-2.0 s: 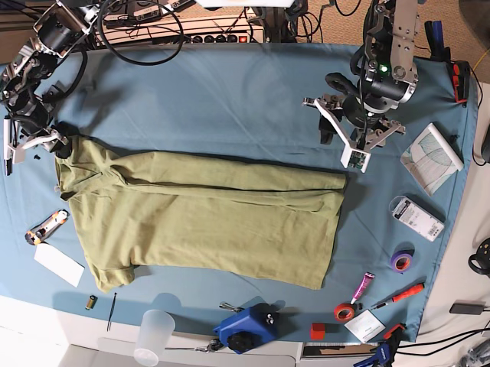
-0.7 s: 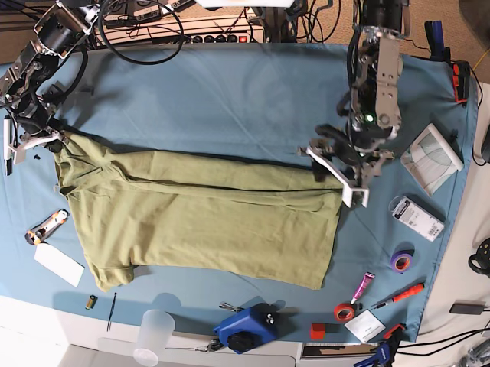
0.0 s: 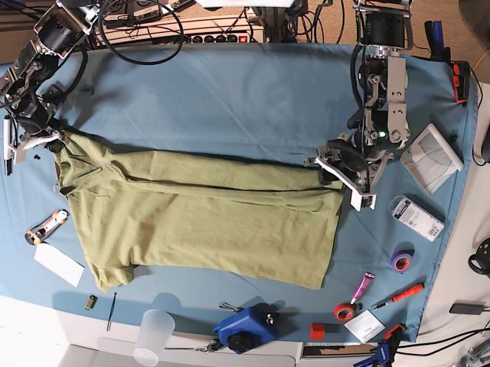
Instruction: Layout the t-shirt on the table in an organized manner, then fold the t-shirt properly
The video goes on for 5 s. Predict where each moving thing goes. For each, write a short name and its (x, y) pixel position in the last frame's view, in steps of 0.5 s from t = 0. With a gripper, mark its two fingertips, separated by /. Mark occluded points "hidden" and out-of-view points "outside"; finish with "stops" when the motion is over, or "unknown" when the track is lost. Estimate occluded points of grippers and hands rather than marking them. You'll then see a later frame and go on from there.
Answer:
olive green t-shirt: (197, 213) (196, 212) (195, 205) (196, 199) (203, 184) (214, 164) stops
robot's left gripper: (344, 184)/(324, 186) (333, 185)/(332, 185) (340, 171)/(339, 171) (343, 157)/(342, 157) (361, 136)/(360, 136) (374, 118)/(372, 118) (386, 118)/(368, 117) (400, 141)/(380, 138) (422, 171)/(401, 170) stops
robot's right gripper: (66, 143)/(64, 142) (61, 142)/(59, 141) (58, 141)/(57, 140) (66, 137)/(64, 136) (59, 124)/(57, 124) (67, 101)/(66, 101) (78, 96)/(68, 94) (48, 120)/(38, 117) (56, 201)/(44, 200) (91, 236)/(79, 236) (104, 226)/(103, 227)

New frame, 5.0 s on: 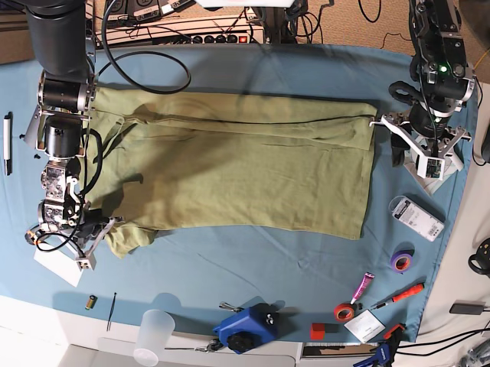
robot's right gripper: (104, 226)/(102, 227) (96, 237)/(95, 237) (95, 205)/(94, 205) (104, 173)/(92, 177) (88, 215)/(72, 217) (103, 237)/(90, 237) (105, 207)/(104, 207) (107, 187)/(106, 187) (118, 150)/(117, 150) (115, 161)/(101, 164) (115, 187)/(96, 194)

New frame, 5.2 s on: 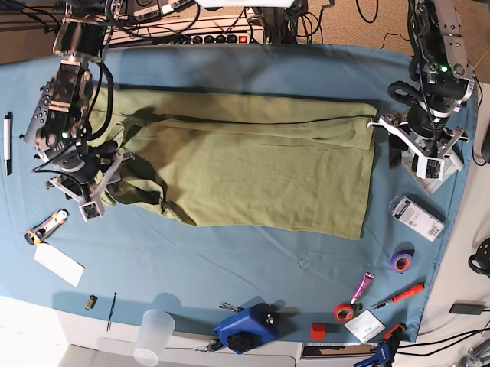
robot's left gripper: (416, 173)/(395, 171) (416, 173)/(395, 171) (416, 173)/(395, 171) (416, 173)/(395, 171) (416, 173)/(395, 171) (416, 173)/(395, 171) (415, 185)/(394, 183) (368, 232)/(350, 228) (367, 241)/(351, 239) (348, 235)/(347, 235) (345, 227)/(344, 227)
robot's right gripper: (117, 181)/(99, 187) (141, 174)/(124, 182) (128, 195)/(126, 196) (132, 198)/(120, 204) (137, 179)/(125, 185) (123, 202)/(122, 202) (112, 237)/(112, 237) (111, 221)/(110, 221) (109, 220)/(108, 220) (109, 219)/(108, 220) (82, 222)/(81, 222)

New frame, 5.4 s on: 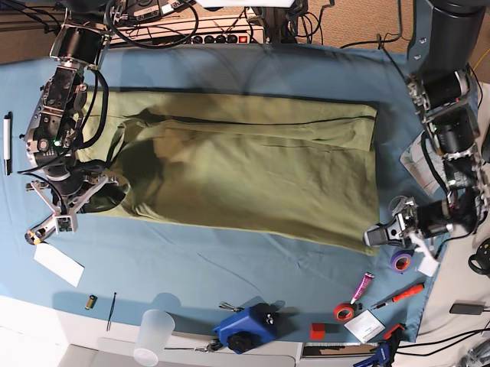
olive green t-shirt: (220, 164) (221, 152) (216, 142) (212, 138) (211, 137) (210, 135) (208, 135) (208, 135) (225, 137) (228, 138) (210, 136)
robot's left gripper: (369, 247)/(369, 247) (370, 210)/(369, 210) (372, 179)/(371, 179) (371, 164)/(370, 164) (371, 159)/(370, 158) (372, 151)/(367, 149) (375, 142)/(360, 139) (354, 136)/(351, 135) (387, 142)/(383, 142) (380, 146)/(377, 144) (314, 135)/(310, 132)
robot's right gripper: (85, 202)/(85, 202) (93, 188)/(92, 188) (96, 174)/(95, 174) (99, 166)/(98, 166) (85, 136)/(84, 136) (84, 135)/(83, 135) (93, 126)/(82, 127) (94, 129)/(83, 130) (94, 131)/(83, 132) (93, 137)/(82, 138) (91, 149)/(80, 149)

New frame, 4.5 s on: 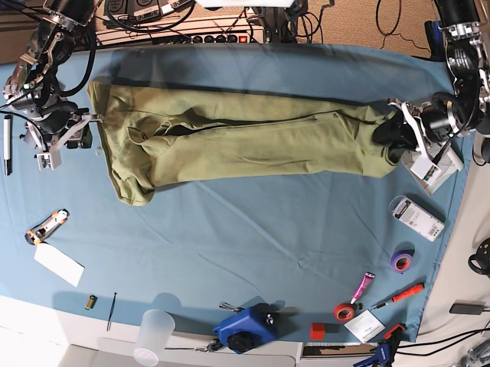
olive green t-shirt: (228, 138) (210, 136) (194, 135) (194, 135) (194, 135) (194, 135) (194, 135) (195, 135) (197, 136) (204, 137) (202, 142)
robot's left gripper: (380, 146)/(377, 144) (314, 135)/(310, 132) (238, 141)/(235, 137) (223, 158)/(205, 143) (275, 157)/(259, 147) (266, 169)/(249, 159) (279, 148)/(262, 138) stops
robot's right gripper: (93, 137)/(82, 138) (91, 149)/(80, 149) (91, 149)/(80, 149) (91, 149)/(80, 149) (91, 149)/(80, 150) (87, 167)/(76, 167) (86, 180)/(74, 180) (98, 157)/(79, 156) (130, 140)/(117, 139) (156, 139)/(144, 141) (158, 154)/(156, 155)

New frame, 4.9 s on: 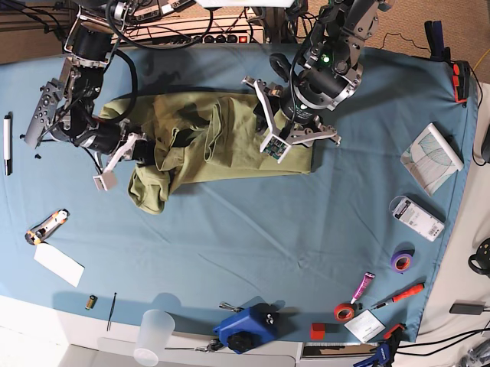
olive green t-shirt: (213, 139) (158, 154) (149, 159) (170, 159) (184, 155) (181, 155) (182, 154) (185, 154) (188, 153) (188, 150) (190, 142)
robot's left gripper: (276, 148)/(259, 138) (291, 143)/(274, 134) (314, 142)/(297, 134) (321, 140)/(304, 132) (321, 140)/(304, 132) (321, 140)/(304, 132) (339, 117)/(322, 109) stops
robot's right gripper: (162, 151)/(160, 151) (82, 177)/(79, 177) (116, 177)/(113, 178) (174, 162)/(171, 164) (216, 132)/(204, 146) (207, 166)/(190, 180) (118, 173)/(101, 177) (171, 137)/(156, 147) (177, 191)/(158, 203) (173, 142)/(156, 152) (206, 98)/(194, 111)

